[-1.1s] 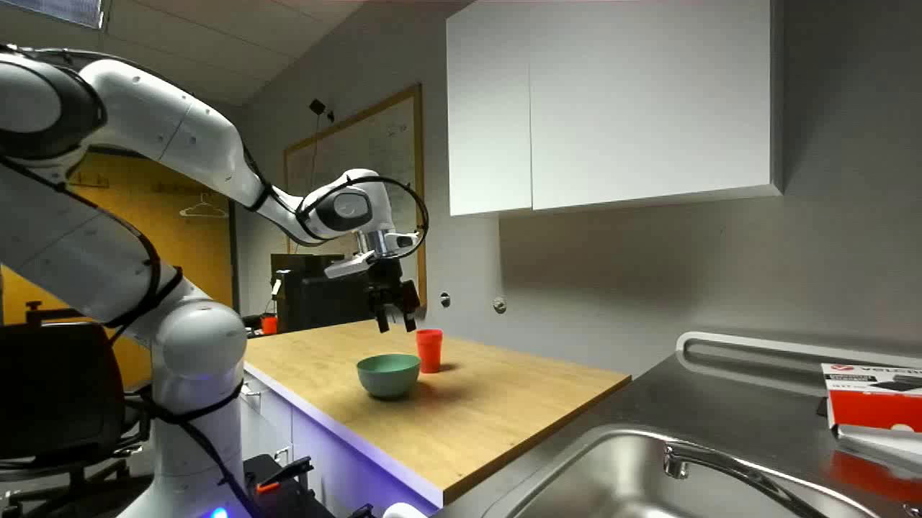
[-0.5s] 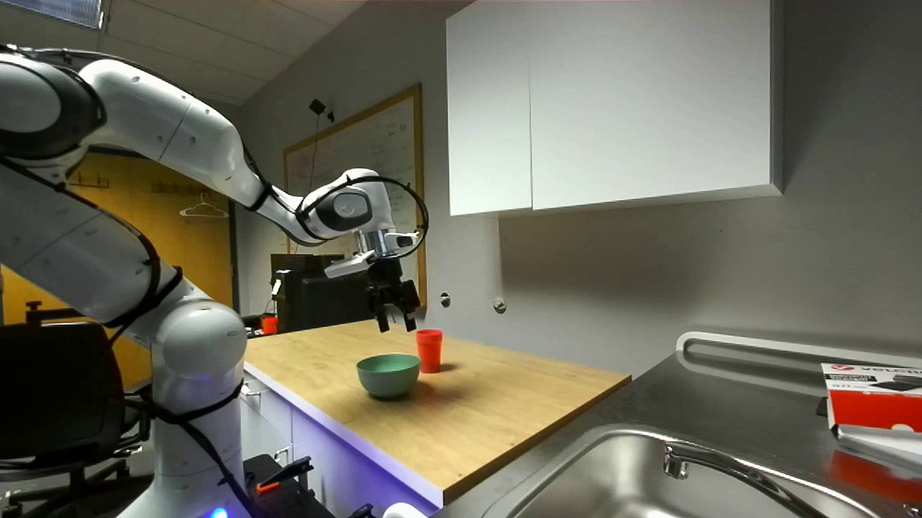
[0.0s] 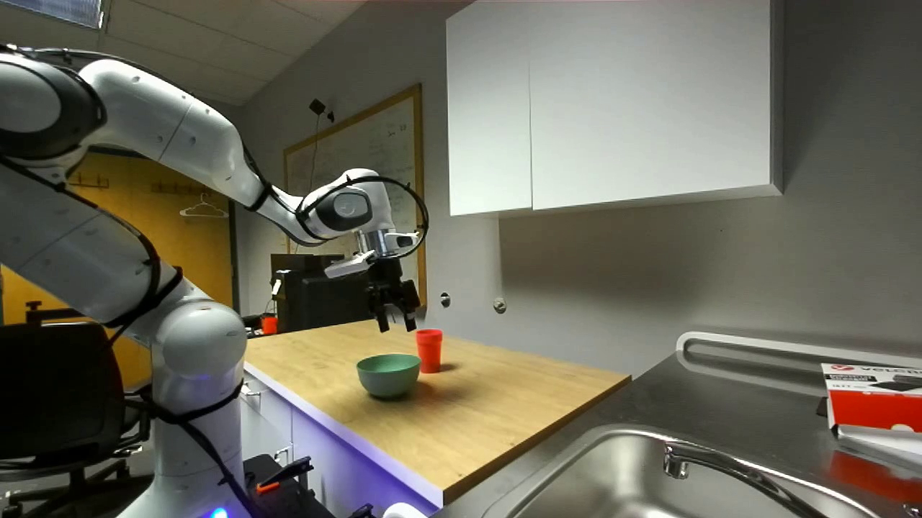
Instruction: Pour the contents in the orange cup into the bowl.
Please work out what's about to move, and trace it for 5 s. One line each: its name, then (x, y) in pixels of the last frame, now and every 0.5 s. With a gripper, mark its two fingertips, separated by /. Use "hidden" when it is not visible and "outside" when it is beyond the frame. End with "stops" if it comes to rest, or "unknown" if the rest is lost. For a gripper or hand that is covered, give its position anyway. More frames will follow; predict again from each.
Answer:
orange plastic cup: (429, 351) (429, 351) (429, 351) (429, 351) (429, 351) (429, 351) (433, 352) (439, 353) (451, 353) (464, 353) (462, 354)
gripper: (412, 330)/(387, 331) (411, 330)/(386, 332) (415, 322)/(388, 326) (427, 311)/(400, 318) (437, 311)/(409, 317) (448, 319)/(419, 324) (464, 331)/(435, 335) (467, 341)/(451, 343) (465, 341)/(462, 342) (476, 339)/(474, 339) (473, 344)/(471, 344)

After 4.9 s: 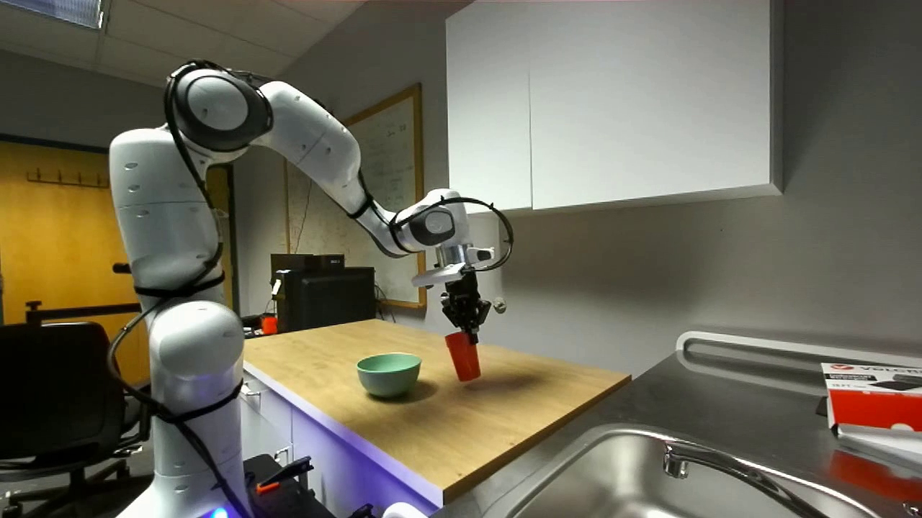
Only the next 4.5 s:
orange plastic cup: (464, 355) (450, 347) (424, 345) (412, 340) (406, 326) (391, 319) (386, 308) (387, 302) (389, 301) (385, 292)
gripper: (475, 344)/(473, 344) (460, 330)/(458, 331) (428, 328)/(426, 329) (410, 321)/(410, 323) (400, 307)/(400, 309) (381, 302)/(382, 304) (374, 292)/(375, 294) (375, 287)/(376, 289) (376, 287)/(377, 289) (371, 279)/(372, 281)

